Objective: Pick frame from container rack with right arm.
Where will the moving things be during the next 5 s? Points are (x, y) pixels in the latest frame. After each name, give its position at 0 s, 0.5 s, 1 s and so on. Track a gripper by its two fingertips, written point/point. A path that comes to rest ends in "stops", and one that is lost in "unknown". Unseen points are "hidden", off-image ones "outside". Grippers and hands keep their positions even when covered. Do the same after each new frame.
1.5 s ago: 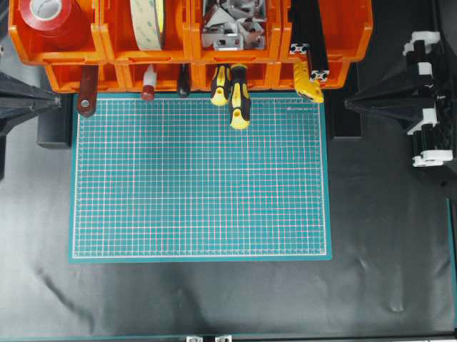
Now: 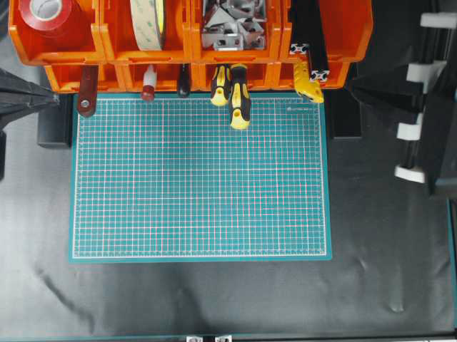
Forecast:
black aluminum extrusion frame: (314, 33) (314, 33) (314, 33) (314, 33) (314, 33) (313, 45) (310, 92) (292, 155) (252, 214) (218, 214) (201, 190)
robot's left gripper: (47, 84)/(46, 91) (50, 87)/(49, 94) (51, 88)/(50, 95) (50, 89)/(49, 96) (49, 90)/(48, 97) (42, 90)/(41, 97) (41, 90)/(40, 97) (32, 86)/(31, 94) (15, 81)/(14, 88) stops
robot's right gripper: (348, 96)/(350, 85) (344, 111)/(354, 68) (318, 116)/(329, 62) (309, 90)/(319, 37) (310, 81)/(317, 52) (313, 81)/(318, 60) (327, 102)/(334, 83) (297, 220)/(297, 213) (263, 269)/(255, 266) (235, 246)/(224, 240) (217, 213)/(205, 204)

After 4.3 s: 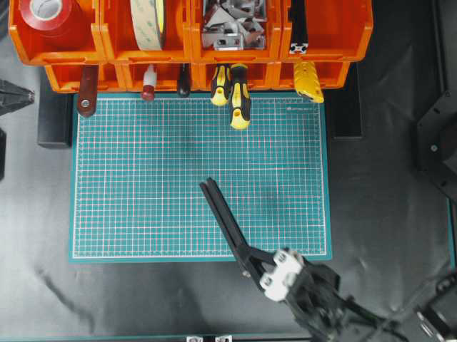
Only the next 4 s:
black aluminum extrusion frame: (228, 228) (205, 196) (205, 192) (212, 196) (219, 199) (222, 202) stops
robot's left gripper: (15, 81)/(14, 88) (16, 81)/(14, 88) (16, 81)/(15, 88) (16, 81)/(15, 89) (18, 83)/(17, 90) (21, 85)/(20, 92) (20, 87)/(19, 94) (24, 91)/(22, 98) (19, 92)/(18, 98)
robot's right gripper: (246, 261)/(237, 256) (220, 225)/(209, 216) (218, 217)/(207, 207) (231, 228)/(209, 206) (247, 238)/(221, 205) (261, 256)/(238, 217) (257, 251)/(245, 200) (317, 207)/(308, 147) (376, 160)/(365, 100)

